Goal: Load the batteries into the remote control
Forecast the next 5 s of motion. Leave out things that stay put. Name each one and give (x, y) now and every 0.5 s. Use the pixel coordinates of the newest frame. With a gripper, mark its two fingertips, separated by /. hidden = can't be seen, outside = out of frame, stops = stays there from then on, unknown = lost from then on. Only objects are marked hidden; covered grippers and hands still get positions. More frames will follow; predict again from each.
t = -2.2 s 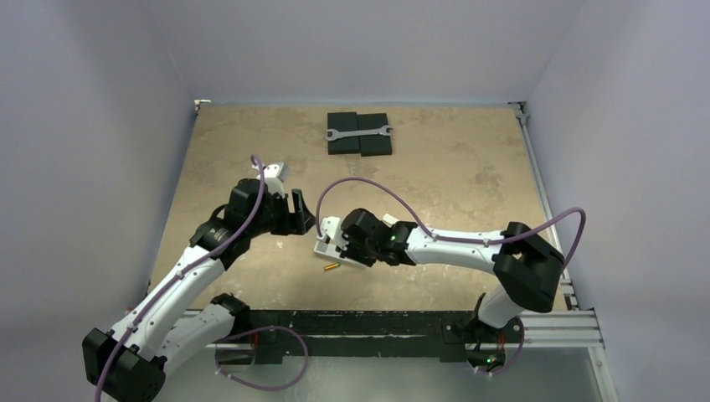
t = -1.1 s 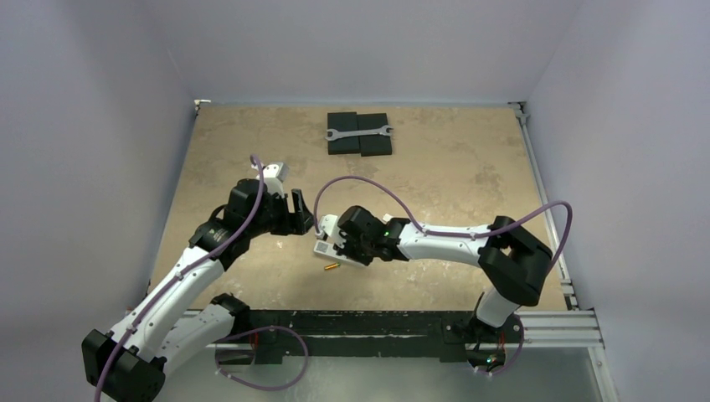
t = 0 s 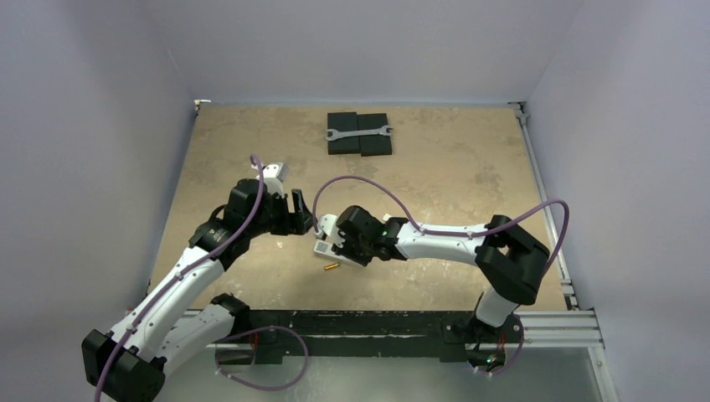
robot's left gripper: (293, 218)/(315, 219) (293, 217)/(315, 219) (296, 221)/(318, 222) (301, 230)/(321, 229) (307, 242)/(324, 240) (312, 244)/(326, 243) (315, 245)/(326, 243) stops
robot's right gripper: (353, 257)/(355, 251) (350, 254)/(353, 247) (353, 243)/(359, 238) (359, 245)/(369, 241) (358, 248)/(368, 246) (359, 248)/(369, 248) (362, 251)/(369, 252) stops

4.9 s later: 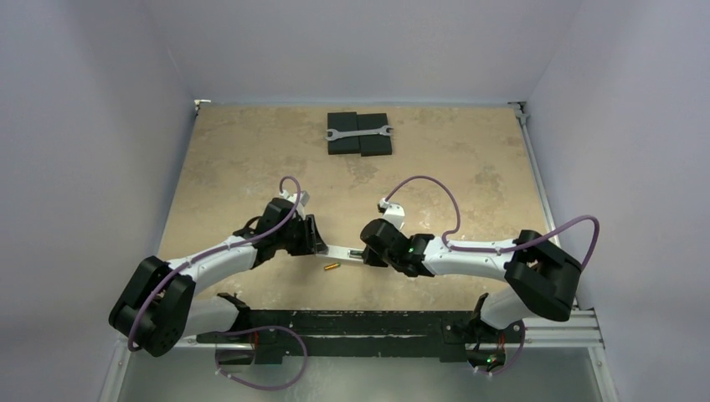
robot's right gripper: (364, 254)/(367, 254) (363, 254)/(367, 255) (362, 253)/(368, 254) (365, 252)/(370, 252) (364, 251)/(370, 252) (365, 252)/(368, 252) (366, 252)/(366, 252) (354, 253)/(355, 253) (358, 251)/(359, 250) (356, 249)/(364, 247) (358, 238)/(369, 235)

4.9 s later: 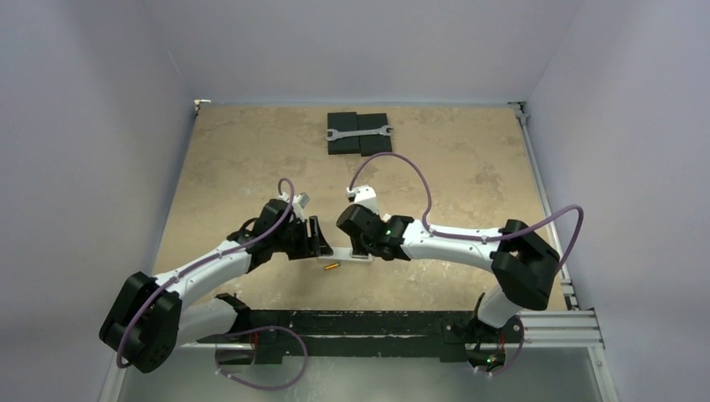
orange battery: (331, 267) (331, 267) (331, 267) (331, 267) (330, 263) hidden hidden hidden (294, 229) stops
dark green battery: (359, 254) (359, 254) (357, 257) (353, 264) (344, 262) (344, 255) stops
robot's left gripper: (317, 253)/(332, 251) (321, 261)/(336, 258) (323, 262)/(338, 259) (334, 250)/(348, 248) (354, 244)/(368, 243) (372, 247)/(386, 247) (373, 245)/(388, 247) (350, 226)/(371, 230) (304, 204)/(327, 206) (292, 209)/(311, 213) (291, 219)/(304, 224)
robot's right gripper: (358, 240)/(369, 237) (361, 235)/(372, 232) (359, 242)/(369, 239) (359, 247)/(368, 244) (369, 253)/(378, 251) (380, 251)/(389, 250) (383, 252)/(395, 251) (381, 249)/(394, 248) (376, 244)/(389, 243) (370, 243)/(383, 241) (368, 243)/(380, 241)

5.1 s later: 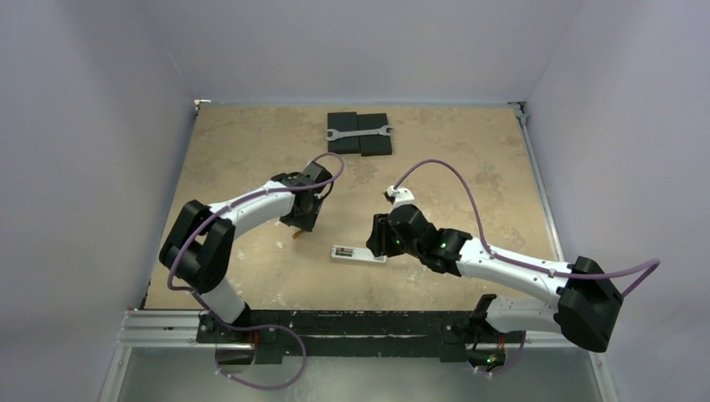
orange battery: (297, 232) (298, 233) (301, 233) (302, 234) (306, 234) (315, 234) (334, 235) hidden hidden hidden (367, 234)
robot's left gripper: (291, 224)/(304, 228) (294, 233)/(305, 237) (297, 234)/(305, 237) (301, 236)/(305, 238) (302, 236)/(305, 237) (311, 235)/(313, 236) (333, 233)/(335, 235) (350, 234)/(351, 237) (358, 232)/(359, 236) (357, 225)/(361, 235) (353, 202)/(361, 213)
robot's right gripper: (368, 243)/(380, 241) (368, 244)/(380, 242) (367, 243)/(379, 241) (366, 243)/(379, 240) (366, 243)/(378, 240) (367, 240)/(378, 238) (371, 244)/(382, 239) (370, 252)/(379, 242) (370, 256)/(380, 242) (371, 257)/(382, 241) (378, 246)/(391, 228)

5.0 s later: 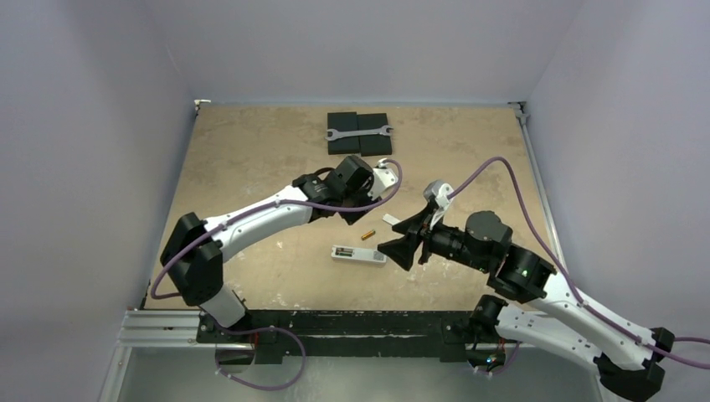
robot's left gripper: (352, 202)/(360, 213) (324, 206)/(336, 216) (306, 205)/(321, 214) (282, 201)/(304, 211) (280, 200)/(303, 209) (280, 200)/(303, 209) (280, 201)/(303, 210) (280, 201)/(303, 210) (280, 201)/(304, 210) (279, 201)/(303, 209) (272, 198)/(296, 206)
robot's right gripper: (378, 245)/(392, 227) (385, 234)/(402, 214) (374, 237)/(386, 215) (375, 230)/(381, 208) (373, 230)/(371, 210) (376, 238)/(371, 220) (373, 238)/(369, 225) (372, 237)/(369, 229) (371, 237)/(371, 234) stops

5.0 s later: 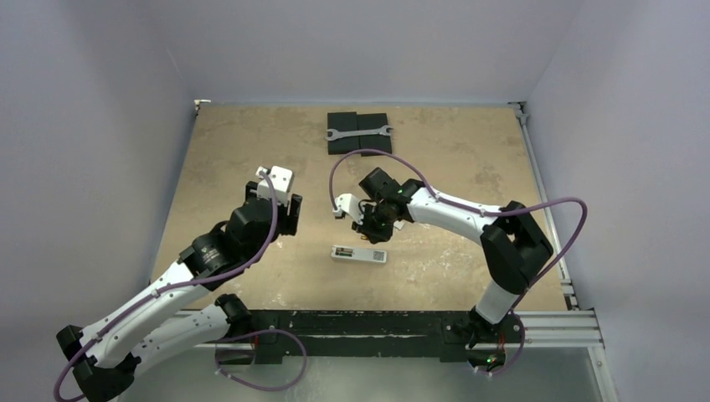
orange battery: (366, 237) (353, 243) (346, 248) stops
robot's left gripper: (272, 198)/(296, 206) (268, 197)/(293, 204) (266, 197)/(291, 203) (266, 197)/(291, 203) (266, 197)/(291, 203) (266, 197)/(291, 203) (271, 199)/(296, 205) (296, 214)/(319, 220) (316, 233)/(338, 237) (321, 244)/(340, 243) (328, 250)/(344, 249)
robot's right gripper: (371, 241)/(372, 239) (357, 252)/(357, 249) (354, 253)/(355, 251) (350, 252)/(351, 249) (349, 253)/(350, 248) (348, 250)/(350, 245) (353, 247)/(355, 243) (358, 240)/(361, 236) (363, 242)/(366, 240) (362, 246)/(363, 245) (358, 250)/(361, 248)

